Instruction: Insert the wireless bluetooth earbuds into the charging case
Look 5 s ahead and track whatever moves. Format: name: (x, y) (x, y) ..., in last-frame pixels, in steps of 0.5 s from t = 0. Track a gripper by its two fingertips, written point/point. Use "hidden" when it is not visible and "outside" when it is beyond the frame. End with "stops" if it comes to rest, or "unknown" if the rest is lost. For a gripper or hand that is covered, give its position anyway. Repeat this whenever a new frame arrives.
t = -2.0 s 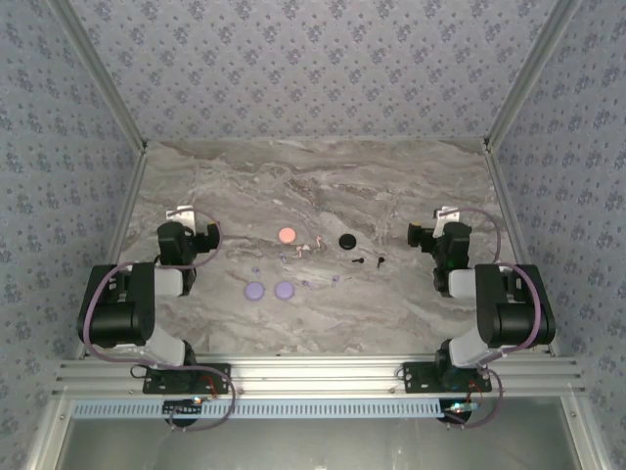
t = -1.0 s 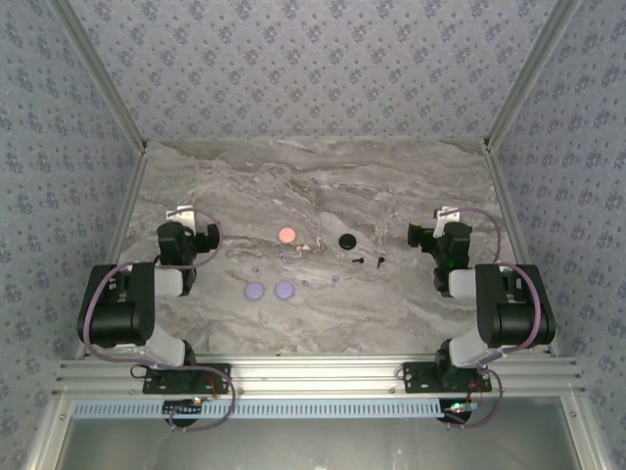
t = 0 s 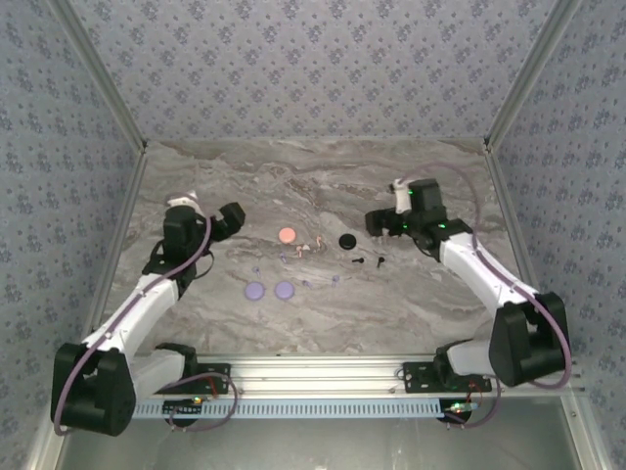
black round charging case: (347, 241) hidden hidden hidden hidden hidden hidden hidden hidden (323, 197) (335, 208)
robot's left gripper: (210, 220)/(237, 207) (239, 223)/(264, 211) (238, 223)/(264, 211) (238, 224)/(264, 212) (238, 215)/(264, 204) (276, 196)/(294, 195) (310, 207)/(322, 209) (327, 210)/(333, 211) (328, 211)/(330, 212) (322, 205)/(325, 208) (332, 210)/(334, 214)
robot's right gripper: (371, 218)/(403, 213) (343, 242)/(368, 232) (338, 244)/(358, 235) (340, 246)/(354, 238) (345, 231)/(358, 223) (331, 216)/(341, 200) (325, 215)/(334, 198) (325, 216)/(334, 198) (326, 220)/(342, 189) (350, 214)/(373, 186) (343, 211)/(363, 187)

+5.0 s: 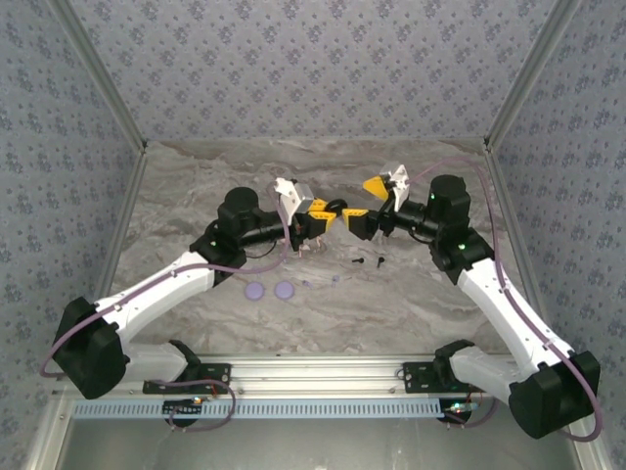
black round charging case: (335, 208) (335, 205) (337, 205) (328, 210) (318, 216) (317, 218) (316, 219) (317, 219) stops
robot's left gripper: (331, 210)/(334, 214) (331, 210)/(334, 215) (333, 212)/(335, 217) (316, 225)/(319, 230) (313, 223)/(316, 228) (313, 225)/(316, 229) (312, 225)/(315, 230) (312, 226)/(315, 230) (317, 224)/(320, 228) stops
robot's right gripper: (343, 211)/(364, 186) (341, 203)/(362, 180) (345, 196)/(367, 174) (373, 214)/(402, 211) (378, 255)/(399, 258) (376, 254)/(392, 255) (375, 259)/(387, 259) (379, 259)/(387, 259) (379, 235)/(388, 235) (377, 256)/(390, 256) (378, 258)/(387, 258)

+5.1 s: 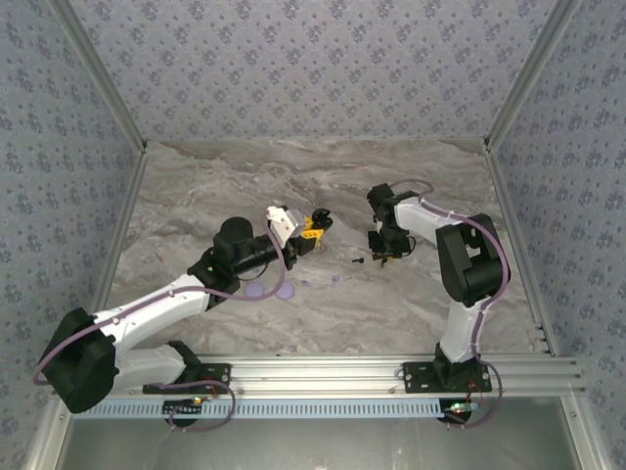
black round charging case: (321, 219) (321, 219) (322, 217) (323, 214) (336, 201) (340, 201) (340, 201) (340, 200) (334, 197) (328, 194) (323, 192)
black earbud: (383, 261) (382, 262) hidden hidden hidden hidden hidden hidden hidden hidden (327, 192)
robot's left gripper: (318, 226)/(321, 230) (318, 226)/(320, 230) (316, 225)/(319, 229) (319, 221)/(322, 225) (334, 207)/(337, 211) (337, 208)/(340, 212) (337, 208)/(340, 212) (337, 208)/(340, 212) (337, 207)/(340, 211) (333, 208)/(336, 212) (320, 198)/(323, 203)
robot's right gripper: (379, 258)/(387, 258) (379, 260)/(388, 260) (380, 261)/(387, 261) (379, 229)/(386, 229) (363, 195)/(370, 195) (352, 191)/(359, 191) (348, 191)/(355, 191) (345, 194)/(352, 193) (340, 197)/(352, 196) (360, 188)/(378, 187) (368, 234)/(384, 236)

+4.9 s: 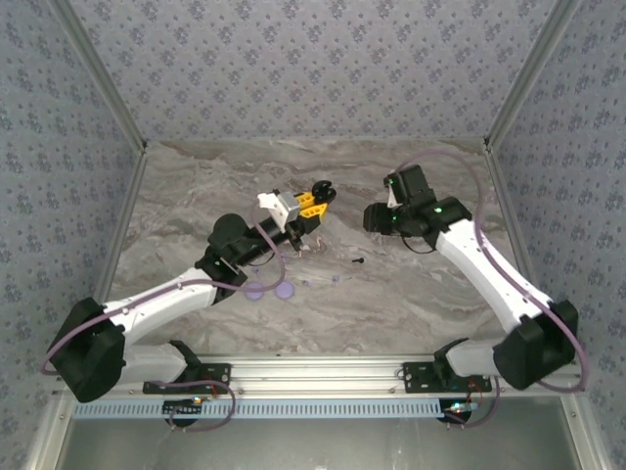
black earbud: (328, 192) (326, 192) (325, 192) (324, 192) (323, 193) (322, 194) (319, 195) (319, 195) (319, 195) (329, 198) (337, 201)
robot's left gripper: (321, 199)/(324, 204) (319, 199)/(322, 204) (318, 199)/(321, 203) (318, 200)/(321, 205) (318, 200)/(321, 204) (316, 200)/(319, 204) (312, 200)/(316, 205) (312, 202)/(316, 206) (312, 202)/(316, 206) (321, 204)/(325, 208) (332, 206)/(335, 209)
robot's right gripper: (369, 220)/(386, 222) (358, 257)/(377, 257) (353, 254)/(372, 253) (352, 259)/(371, 257) (356, 263)/(372, 261) (356, 262)/(372, 259) (353, 258)/(365, 254) (354, 261)/(361, 258) (355, 261)/(360, 259) (366, 219)/(372, 218) (362, 191)/(368, 190)

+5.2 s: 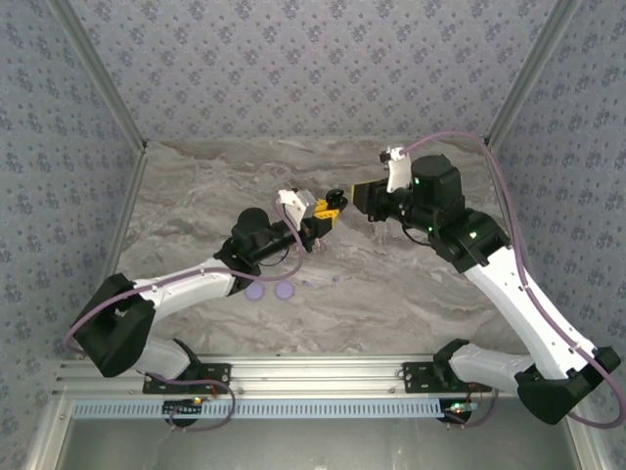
black round charging case: (336, 200) (336, 200) (336, 200) (335, 200) (335, 200) (336, 199) (343, 203) (345, 204) (347, 210) (354, 204) (352, 204)
robot's left gripper: (333, 207)/(336, 210) (335, 207)/(337, 210) (335, 206)/(338, 210) (335, 206)/(338, 210) (335, 206)/(338, 210) (335, 206)/(338, 209) (342, 211)/(344, 216) (344, 213)/(346, 217) (345, 215)/(347, 219) (352, 204)/(355, 207) (350, 209)/(353, 209)
robot's right gripper: (353, 188)/(359, 187) (336, 188)/(341, 187) (331, 194)/(337, 192) (331, 196)/(337, 194) (330, 196)/(338, 194) (340, 186)/(364, 179) (339, 204)/(356, 198) (334, 210)/(345, 200) (339, 214)/(355, 201) (385, 201)/(413, 199) (390, 205)/(417, 208)

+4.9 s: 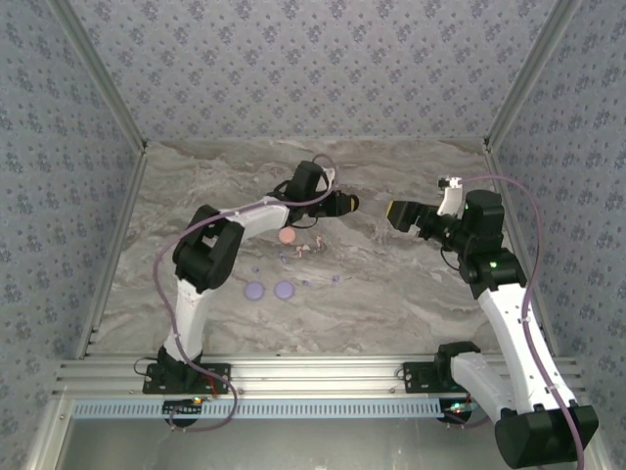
black round charging case: (351, 203) (356, 214) (356, 215) (356, 215) (356, 215) (356, 215) (356, 215) (356, 215) (356, 215) hidden hidden
robot's left gripper: (349, 206)/(352, 206) (354, 218)/(358, 216) (344, 215)/(357, 210) (301, 193)/(319, 190) (228, 217)/(248, 206) (199, 232)/(222, 216) (198, 235)/(221, 218) (198, 236)/(221, 218) (222, 215)/(240, 204) (280, 198)/(292, 199) (309, 203)/(318, 208)
robot's right gripper: (390, 204)/(417, 208) (390, 206)/(417, 211) (396, 207)/(424, 212) (376, 224)/(407, 224) (308, 271)/(336, 255) (279, 293)/(299, 270) (280, 299)/(294, 279) (282, 295)/(291, 282) (300, 241)/(311, 229) (327, 210)/(338, 195) (327, 211)/(336, 194)

